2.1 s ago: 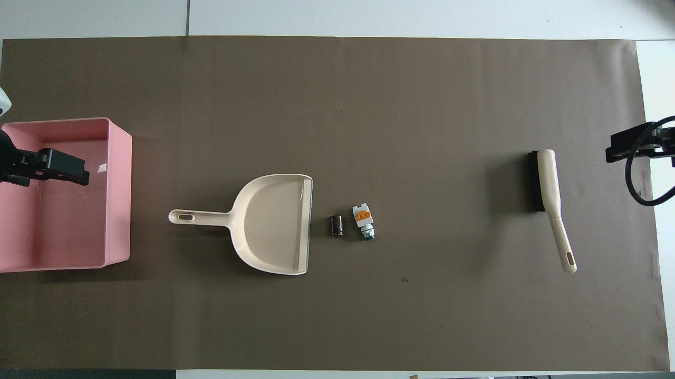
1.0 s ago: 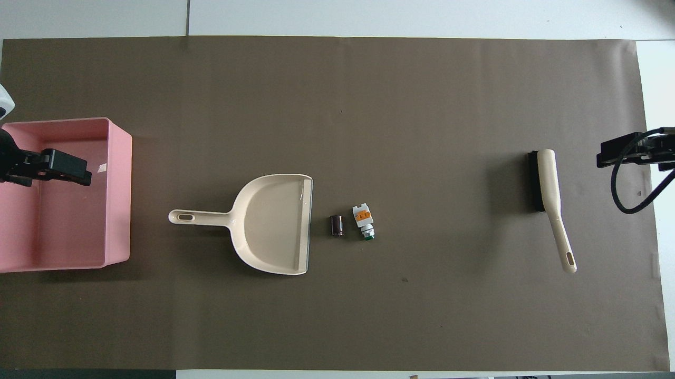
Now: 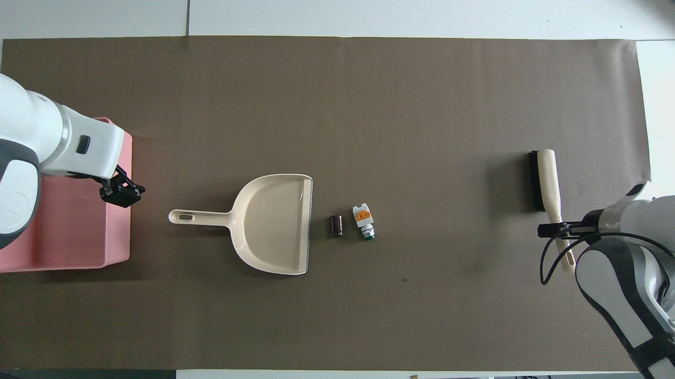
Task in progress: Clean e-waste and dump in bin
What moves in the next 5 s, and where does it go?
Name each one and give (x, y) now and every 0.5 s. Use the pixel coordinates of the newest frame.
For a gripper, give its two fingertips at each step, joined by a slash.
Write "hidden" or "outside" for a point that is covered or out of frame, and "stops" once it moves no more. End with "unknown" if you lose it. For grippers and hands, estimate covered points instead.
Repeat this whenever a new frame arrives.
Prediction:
beige dustpan: (256, 223) (256, 223) (256, 223) (256, 223) (254, 222) (251, 221) (258, 227) (270, 227) (272, 230) (274, 223) (256, 210)
beige hand brush: (551, 204) (551, 204) (550, 204) (548, 201) (521, 199) (445, 224) (400, 255) (371, 263) (318, 276) (321, 270) (405, 246)
grey push-button switch: (364, 221) (364, 221) (364, 221) (364, 221) (364, 221) (364, 221) (364, 221) (363, 220) hidden hidden (275, 213)
robot's left gripper: (136, 188)/(111, 147) (187, 208)/(179, 167) (203, 229)/(201, 191) (208, 237)/(207, 201) (211, 227)/(211, 211) (200, 223)/(200, 209) (214, 229)/(215, 215) (227, 233)/(228, 220) (228, 234)/(229, 220) (230, 225)/(230, 212) (216, 214)/(217, 201)
robot's right gripper: (579, 230)/(541, 230) (583, 232)/(546, 234) (575, 232)/(546, 234) (560, 232)/(549, 232) (541, 222)/(530, 222) (444, 258)/(432, 257) (410, 282)/(399, 283) (380, 288)/(370, 289) (323, 299)/(312, 300) (324, 298)/(313, 298) (408, 280)/(395, 279)

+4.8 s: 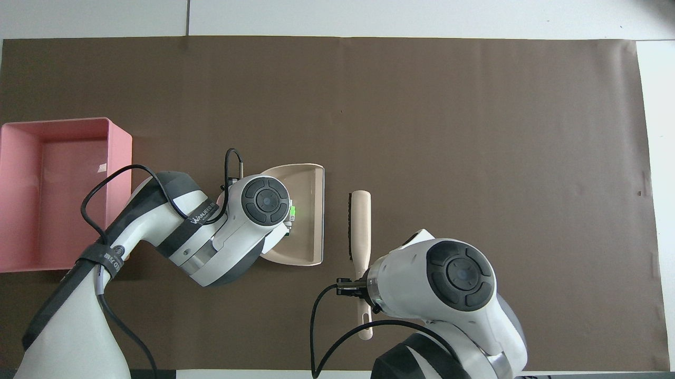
beige dustpan: (267, 214) (237, 204) (149, 182) (70, 168) (19, 162) (6, 170) (2, 177) (2, 181) (1, 185) hidden hidden
beige hand brush: (361, 259) (480, 223) (563, 198) (563, 194) (560, 198) stops
black cylindrical capacitor: hidden (229, 210) (145, 191) (65, 179) (15, 174) hidden hidden (78, 183) (85, 179) stops
grey push-button switch: (287, 217) (255, 206) (170, 185) (89, 171) (38, 166) (7, 169) (2, 176) (95, 179) (105, 170) stops
robot's left gripper: (223, 217)/(224, 204) (191, 205)/(192, 191) (98, 181)/(101, 166) outside/(1, 157) outside outside outside outside outside outside outside
robot's right gripper: (366, 290)/(354, 289) (489, 258)/(476, 257) (581, 231)/(569, 231) (575, 224)/(564, 224) (572, 227)/(561, 227) (571, 228)/(560, 229) (582, 228)/(554, 230) (607, 201)/(563, 206) (584, 180)/(534, 179) (664, 167)/(600, 162) outside/(624, 161)

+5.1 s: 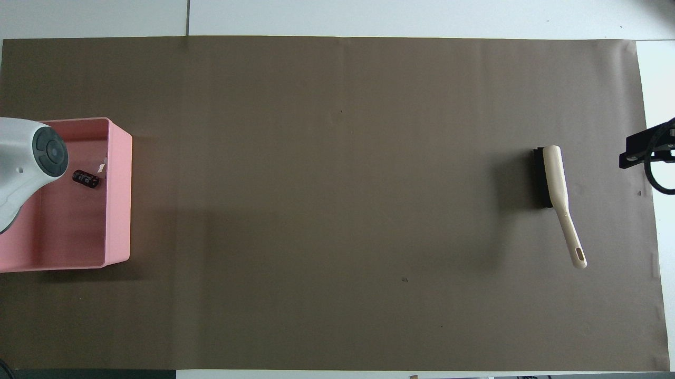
beige dustpan: hidden (1, 174) (35, 172) (163, 194) (237, 211) (245, 212) stops
robot's left gripper: outside outside outside (100, 192)/(103, 177) (190, 213)/(191, 200) (198, 216)/(199, 203) (194, 216)/(195, 193) (162, 217)/(134, 184) (125, 204)/(82, 190) (60, 182)/(6, 173) (47, 177)/outside

